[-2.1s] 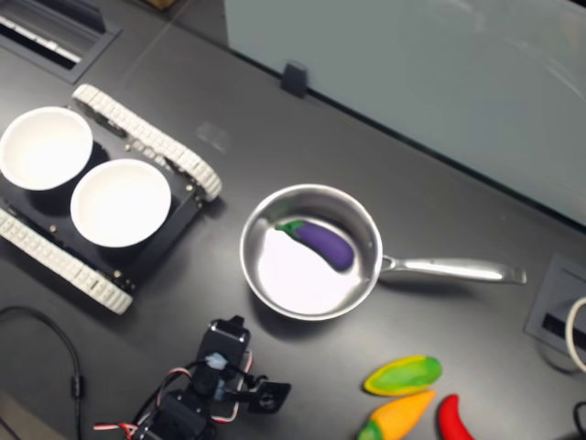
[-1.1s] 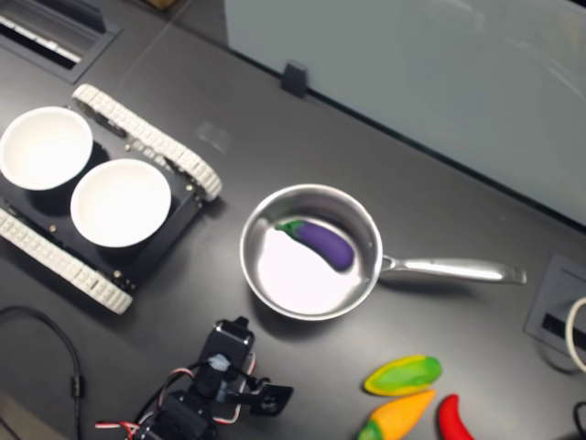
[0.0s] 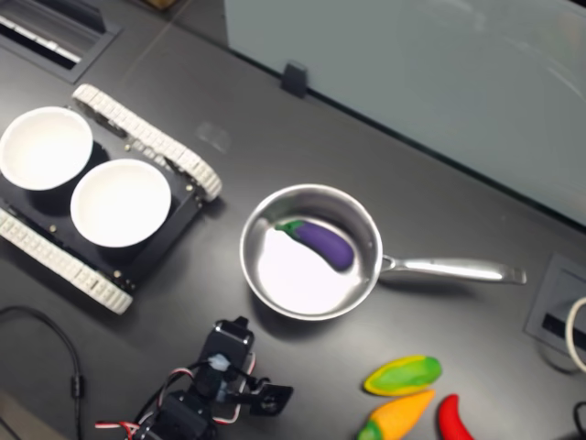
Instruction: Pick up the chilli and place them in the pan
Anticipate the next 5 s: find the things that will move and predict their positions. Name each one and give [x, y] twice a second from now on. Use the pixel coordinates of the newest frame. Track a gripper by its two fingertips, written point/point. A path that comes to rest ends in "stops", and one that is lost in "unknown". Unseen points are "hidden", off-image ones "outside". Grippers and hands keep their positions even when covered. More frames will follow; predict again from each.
black robot gripper: [244, 318]/[242, 321] [242, 318]/[240, 321] [241, 320]/[239, 323] [242, 324]/[240, 327] [249, 326]/[247, 329] [255, 328]/[253, 331] [265, 332]/[263, 335] [295, 342]/[292, 345] [326, 353]/[324, 356] [374, 386]/[372, 388] [405, 390]/[402, 392]

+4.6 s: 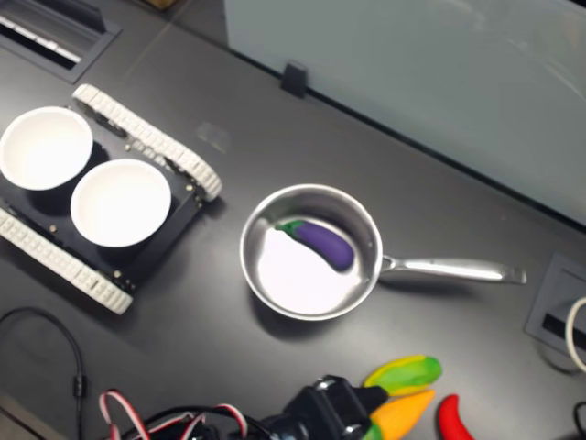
black robot gripper: [385, 393]/[382, 395] [410, 390]/[407, 392] [435, 386]/[432, 388] [460, 392]/[457, 394] [472, 401]/[469, 404] [474, 413]/[470, 415] [472, 427]/[468, 428] [469, 428]/[462, 430] [466, 427]/[457, 431] [476, 433]/[451, 435] [477, 435]/[447, 437]

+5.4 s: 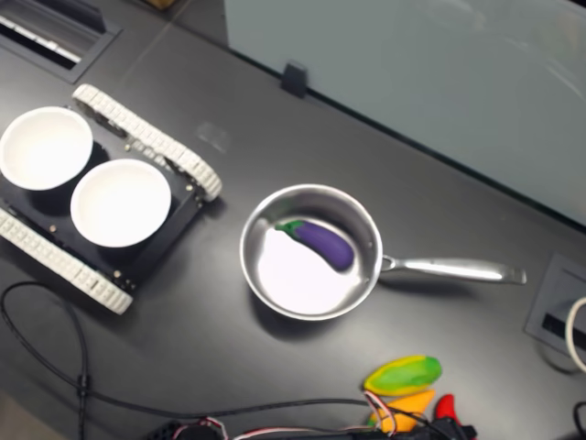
red chilli pepper: [459, 431] [457, 432] [455, 433] [454, 433] [453, 433] [454, 433] [454, 433] [453, 433] [452, 434] hidden [439, 438]
black robot gripper: [475, 430]/[444, 434] [473, 430]/[441, 435] [472, 429]/[439, 435] [471, 428]/[438, 435] [470, 427]/[437, 435] [470, 426]/[437, 435] [469, 425]/[437, 435] [466, 424]/[438, 435] [458, 426]/[438, 436] [450, 430]/[436, 438] [444, 433]/[433, 438]

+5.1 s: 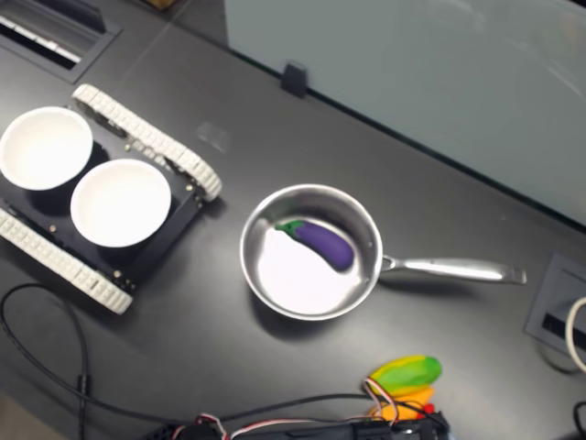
red chilli pepper: [439, 438] [445, 427] [445, 401] [428, 371] [408, 342] [392, 317] [357, 285] [316, 265] [302, 259] [297, 256] [300, 252]
black robot gripper: [443, 434]/[432, 438] [449, 421]/[438, 430] [447, 393]/[438, 403] [427, 362]/[422, 372] [405, 334]/[402, 344] [387, 309]/[385, 319] [350, 279]/[349, 289] [309, 260]/[309, 269] [294, 255]/[295, 264] [289, 252]/[290, 261] [292, 248]/[293, 257]

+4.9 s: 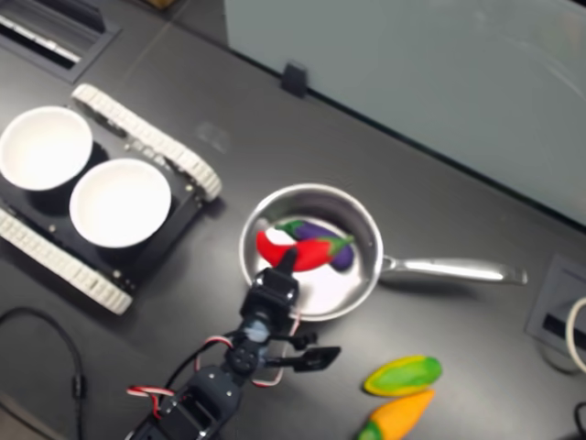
red chilli pepper: [300, 252] [299, 250] [301, 225] [286, 233] stops
black robot gripper: [292, 249]/[293, 258] [294, 242]/[294, 256] [296, 231]/[290, 260] [295, 235]/[281, 276] [275, 247]/[262, 291] [248, 267]/[240, 305] [234, 282]/[228, 310] [222, 295]/[219, 314] [216, 307]/[214, 317] [227, 310]/[226, 318] [239, 313]/[237, 319]

